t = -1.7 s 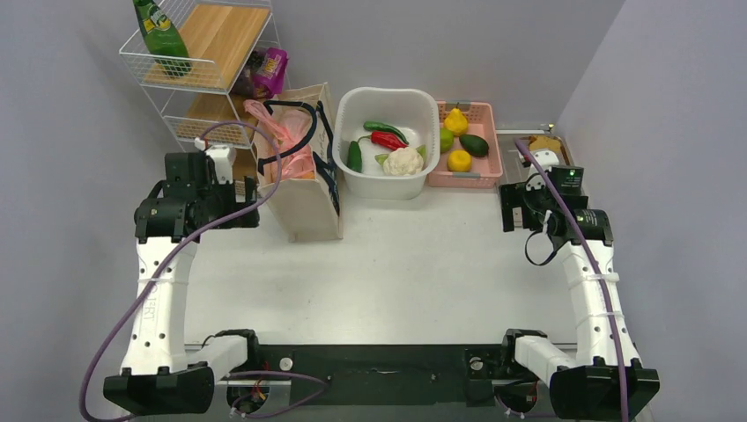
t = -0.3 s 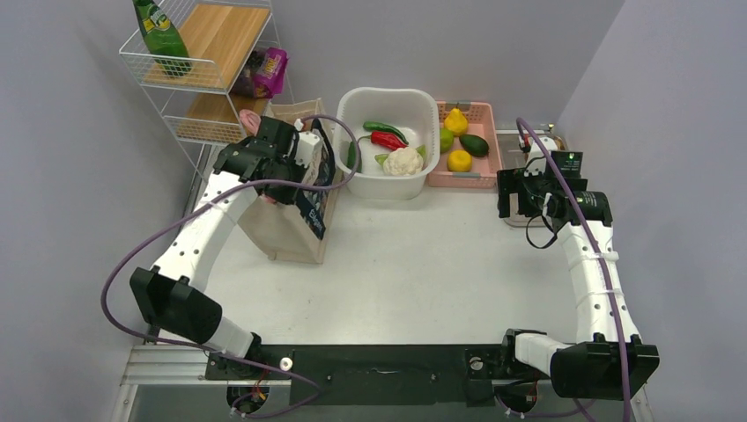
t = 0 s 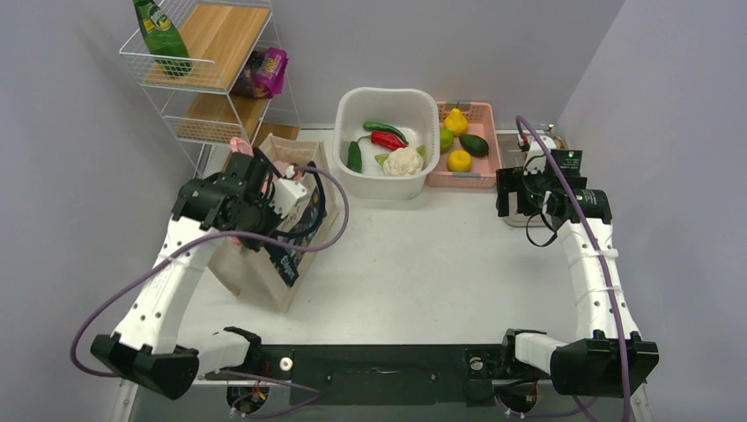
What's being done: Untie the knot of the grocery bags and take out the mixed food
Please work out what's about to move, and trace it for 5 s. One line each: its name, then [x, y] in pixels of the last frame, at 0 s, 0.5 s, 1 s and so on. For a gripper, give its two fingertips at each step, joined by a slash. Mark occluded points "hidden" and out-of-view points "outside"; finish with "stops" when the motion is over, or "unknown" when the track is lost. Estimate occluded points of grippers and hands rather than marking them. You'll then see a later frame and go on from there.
beige canvas tote bag: [273, 223] [268, 233] [264, 241] stops
pink plastic bag of food: [264, 200] [257, 211] [252, 219] [252, 222] stops
robot's left gripper: [262, 240]/[264, 243] [259, 218]/[279, 250] [315, 243]/[313, 280] [257, 167]/[271, 181] [269, 216]/[277, 220] [283, 227]/[297, 233] [264, 184]/[267, 186] [187, 154]/[199, 159] [131, 148]/[169, 162] [206, 169]/[238, 181] [255, 229]/[282, 243]

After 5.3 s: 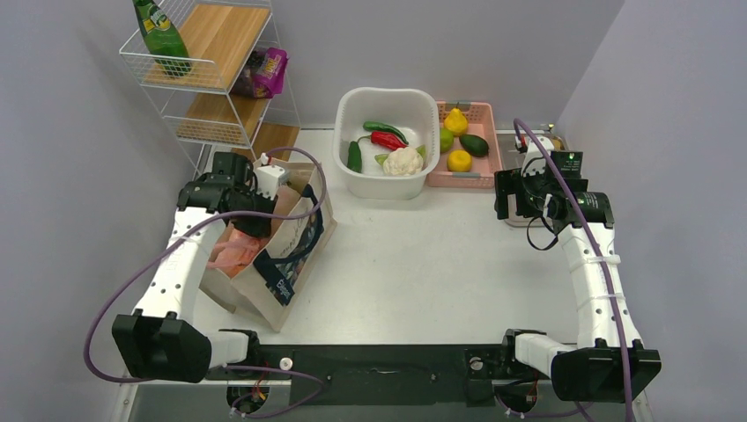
beige canvas tote bag: [263, 242] [260, 242] [260, 242] [257, 242] [239, 243] [193, 241] [157, 234] stops
pink plastic bag of food: [250, 231] [225, 184] [327, 170] [356, 226] [315, 255] [270, 252] [266, 242] [348, 250] [389, 270] [392, 275] [392, 275]
robot's left gripper: [266, 232]/[269, 233] [221, 170]/[226, 172] [298, 131]/[302, 134] [382, 228]/[385, 231] [301, 227]/[304, 228] [251, 244]/[255, 246] [231, 236]/[235, 238] [363, 231]/[365, 235] [393, 270]/[391, 300] [344, 180]/[359, 209] [325, 204]/[337, 227]
robot's right gripper: [496, 207]/[532, 200] [496, 207]/[531, 201] [495, 207]/[530, 201] [501, 216]/[537, 212] [501, 223]/[537, 218] [500, 223]/[536, 219] [500, 223]/[535, 219] [498, 223]/[533, 220] [493, 221]/[528, 217] [459, 225]/[487, 209] [403, 259]/[413, 236]

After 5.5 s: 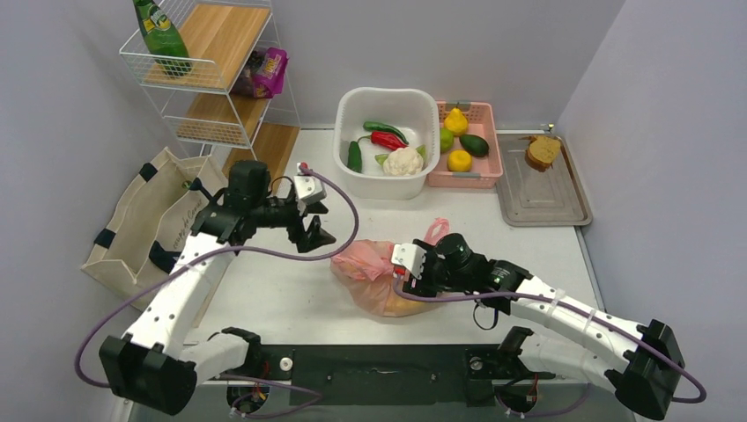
pink plastic bag of food: [392, 275] [391, 273] [391, 270] [391, 268] [387, 255] [385, 252] [388, 252] [392, 251] [390, 250] [389, 248] [388, 244]
robot's left gripper: [329, 212]/[337, 239] [360, 239]/[356, 255] [379, 243]/[370, 265] [388, 260]/[385, 267] [353, 232]/[353, 235] [325, 234]/[326, 236] [333, 208]/[339, 237] [363, 216]/[362, 246] [363, 222]/[360, 251] [373, 219]/[372, 239] [382, 221]/[382, 224]
robot's right gripper: [409, 283]/[415, 259] [417, 267]/[418, 264] [414, 258]/[414, 256] [415, 254]/[416, 251] [436, 242]/[437, 240] [454, 246]/[455, 244] [448, 224]/[467, 198] [401, 209]/[421, 193] [394, 218]/[404, 208] [398, 205]/[400, 203] [402, 203]/[403, 201]

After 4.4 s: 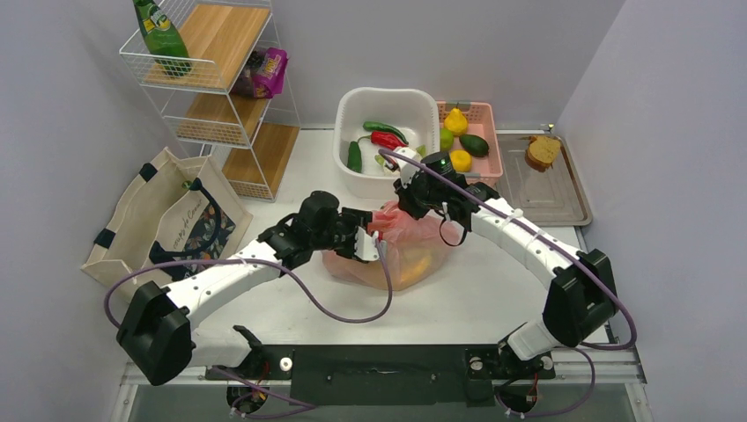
pink plastic bag of food: [389, 248] [389, 247] [381, 223] [377, 232] stops
robot's left gripper: [370, 219]/[369, 241] [384, 222]/[384, 227] [322, 185]/[323, 188] [306, 220]/[308, 222] [353, 161]/[365, 188] [402, 182]/[403, 185] [404, 174]/[406, 175] [405, 175]/[407, 175] [406, 176]/[407, 176] [398, 187]/[399, 188] [391, 180]/[392, 181]
robot's right gripper: [399, 207]/[400, 205] [399, 203]/[401, 202] [440, 178]/[442, 177] [450, 207]/[452, 205] [440, 188]/[442, 187] [438, 184]/[440, 182] [429, 201]/[454, 183] [407, 189]/[426, 171] [407, 188]/[410, 184] [451, 156]/[454, 155] [447, 189]/[450, 188]

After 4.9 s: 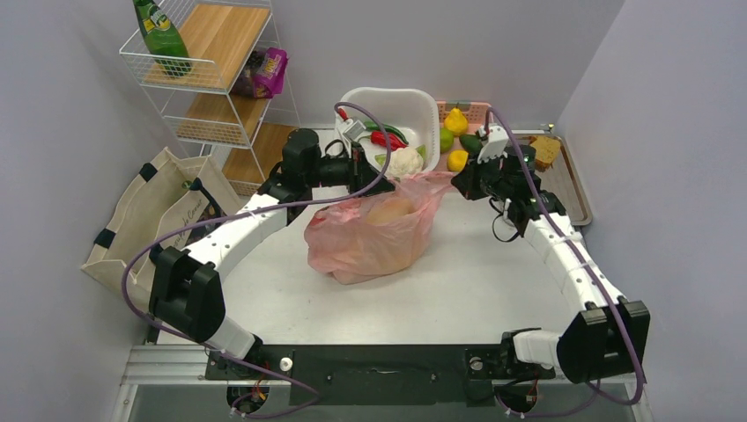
pink plastic bag of food: [375, 228] [373, 226] [371, 225] [375, 225] [380, 224] [379, 222] [376, 219] [376, 219] [376, 219] [373, 219] [380, 211]
robot's left gripper: [394, 185]/[395, 186] [390, 167]/[391, 167] [392, 168]/[394, 168] [390, 164]/[392, 164] [397, 155]/[399, 156] [345, 128]/[363, 135] [310, 164]/[332, 168] [311, 176]/[335, 178] [324, 189]/[348, 192] [330, 192]/[347, 195] [328, 187]/[330, 187]
robot's right gripper: [453, 180]/[456, 180] [453, 180]/[476, 177] [427, 199]/[451, 197] [426, 199]/[430, 199] [447, 217]/[450, 216] [449, 207]/[468, 200] [385, 193]/[403, 174] [355, 205]/[374, 181] [352, 221]/[371, 197] [348, 231]/[365, 209] [375, 207]/[377, 205]

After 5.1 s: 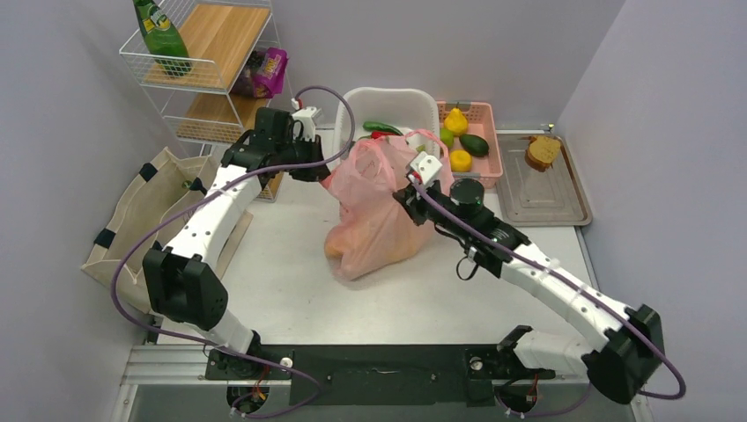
pink plastic bag of food: [383, 209] [397, 213] [397, 213] [397, 213] [398, 213] [396, 214] [396, 216] [396, 218] [396, 221] [397, 231] [394, 235]
robot's left gripper: [329, 175]/[331, 176] [340, 154]/[352, 159] [361, 109]/[375, 132] [388, 153]/[395, 172] [364, 188]/[365, 190] [343, 252]/[343, 255] [332, 218]/[332, 242] [370, 174]/[373, 203] [372, 241]/[369, 255] [326, 233]/[325, 236] [325, 219]/[324, 221]
robot's right gripper: [393, 194]/[395, 192] [410, 214]/[412, 212] [406, 218]/[408, 215] [406, 218]/[408, 215] [409, 215]/[411, 213] [407, 220]/[409, 218] [418, 209]/[435, 188] [420, 173]/[444, 158] [427, 186]/[441, 176] [470, 186]/[473, 186] [469, 182]/[471, 181]

